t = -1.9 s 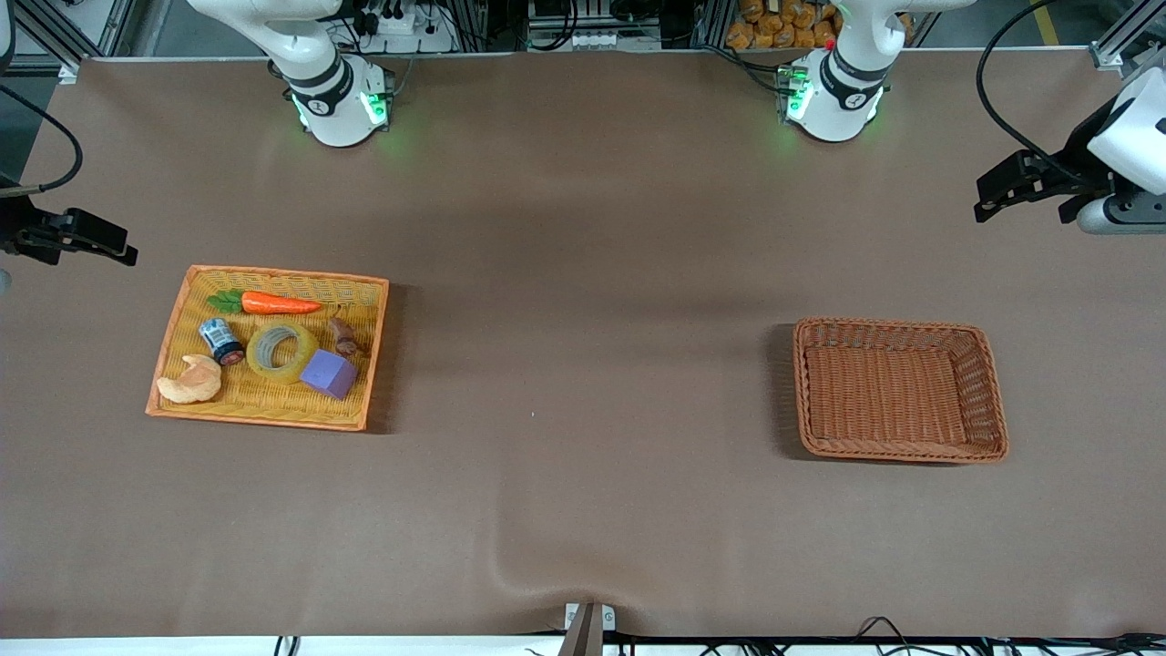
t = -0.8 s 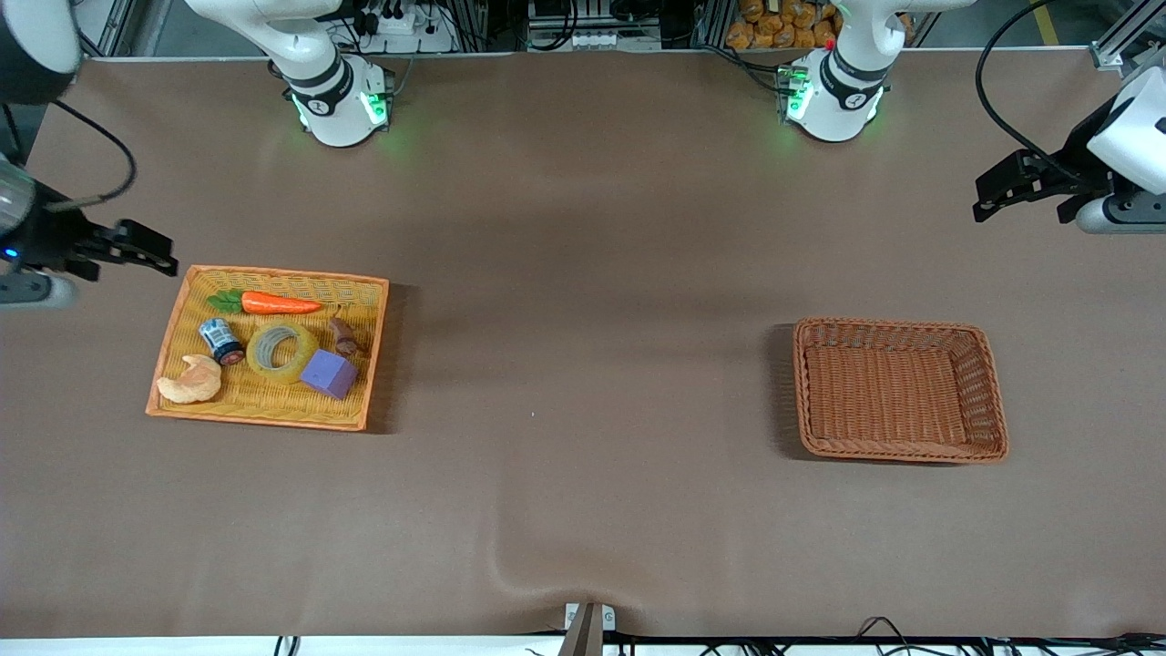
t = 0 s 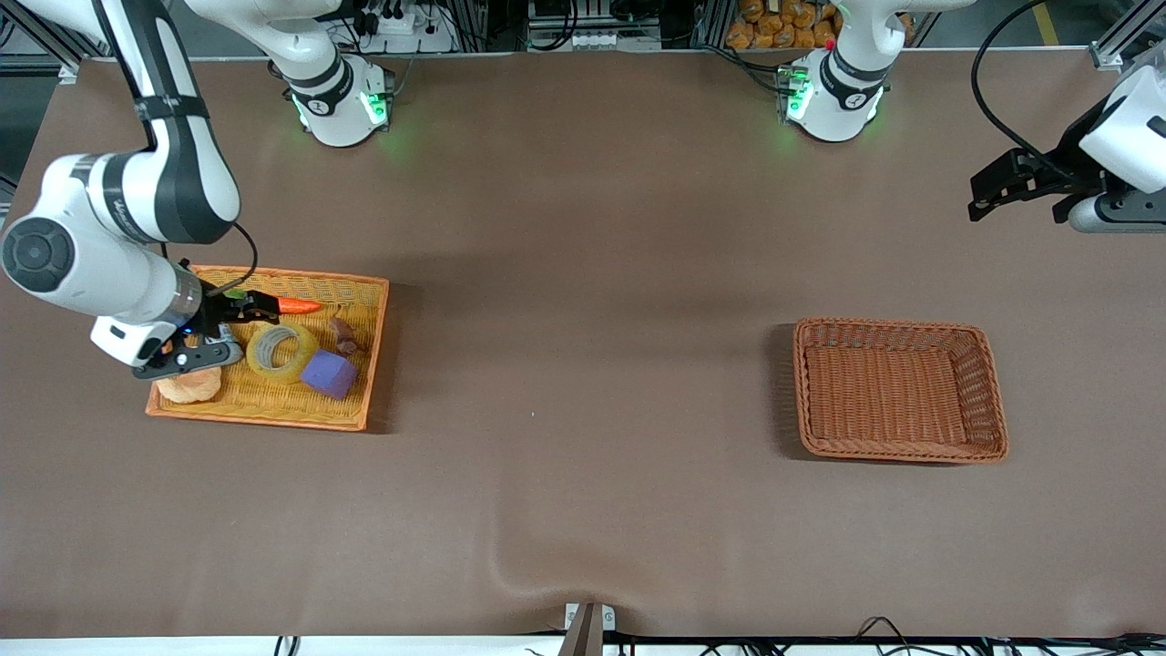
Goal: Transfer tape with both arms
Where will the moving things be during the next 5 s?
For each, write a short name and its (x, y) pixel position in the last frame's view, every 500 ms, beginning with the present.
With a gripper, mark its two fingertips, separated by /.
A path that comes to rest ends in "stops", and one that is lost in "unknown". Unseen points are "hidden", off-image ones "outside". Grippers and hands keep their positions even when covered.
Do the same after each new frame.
yellow tape roll: (281, 352) (281, 352) (280, 352) (276, 354) (266, 360) (334, 337) (467, 321) (560, 323) (607, 322) stops
robot's left gripper: (974, 215)/(1051, 216) (970, 214)/(1048, 216) (972, 213)/(1050, 215) (973, 213)/(1051, 215) (973, 213)/(1051, 215) (974, 213)/(1052, 215) (974, 213)/(1052, 215) (974, 213)/(1052, 215) (972, 216)/(1050, 217) (954, 231)/(1028, 232) (910, 251)/(974, 252)
robot's right gripper: (219, 333)/(273, 319) (251, 354)/(296, 330) (271, 351)/(308, 331) (289, 344)/(299, 338) (261, 345)/(272, 338) (353, 326)/(366, 319) (484, 291)/(498, 286) (602, 320)/(614, 318) (625, 319)/(640, 318) (574, 329)/(626, 332) (430, 366)/(487, 369)

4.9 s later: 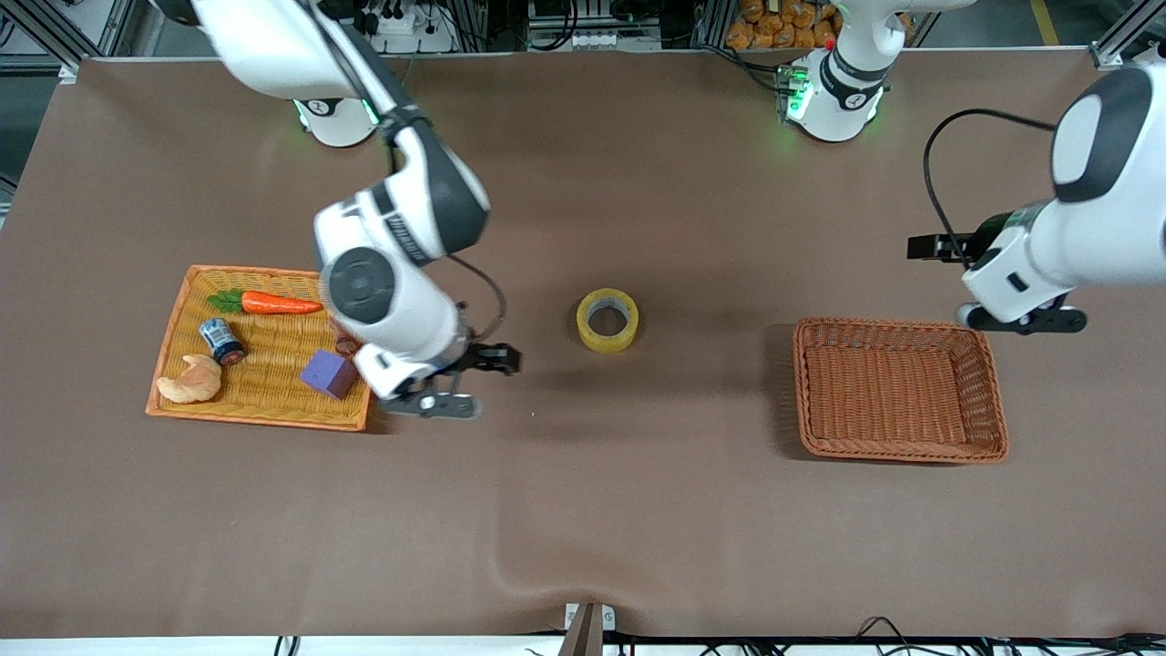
yellow tape roll: (607, 319) (607, 319) (607, 319) (607, 319) (607, 319) (607, 319) (607, 319) (607, 319) (615, 325) (653, 353) (691, 381)
robot's left gripper: (916, 251)/(981, 252) (867, 237)/(929, 243) (855, 237)/(918, 246) (761, 265)/(818, 279) (651, 297)/(703, 309) (590, 304)/(637, 309) (595, 309)/(642, 313) (597, 311)/(644, 315) (612, 316)/(635, 316) (617, 319)/(629, 319) (638, 339)/(650, 337)
robot's right gripper: (452, 365)/(508, 368) (330, 358)/(390, 359) (186, 338)/(252, 344) (99, 286)/(170, 291) (83, 283)/(153, 287) (66, 274)/(135, 279) (53, 282)/(127, 287) (46, 286)/(122, 288) (41, 285)/(117, 288) stops

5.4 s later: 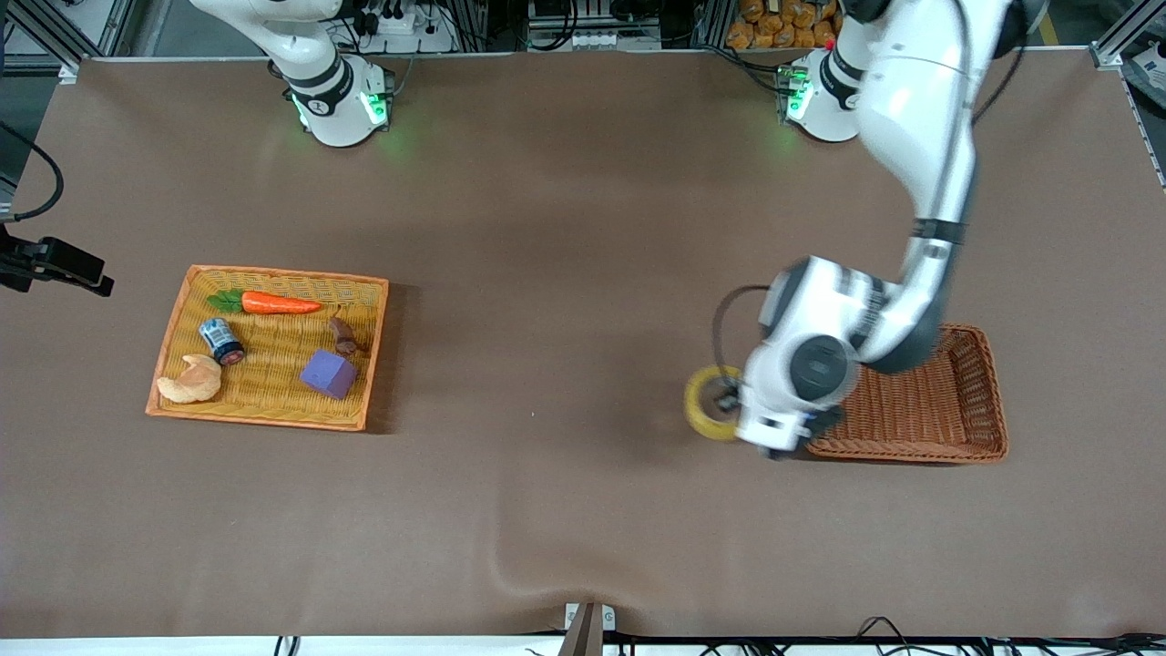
yellow tape roll: (720, 403) (838, 399) (915, 377) (926, 359) (904, 350) stops
robot's left gripper: (742, 392)/(753, 385) (866, 397)/(877, 390) (949, 367)/(962, 363) (949, 355)/(962, 353) (920, 348)/(932, 346) (915, 352)/(952, 346) (901, 375)/(953, 367) (877, 386)/(933, 376) (893, 330)/(958, 323) (899, 269)/(971, 266) (937, 238)/(1015, 239)

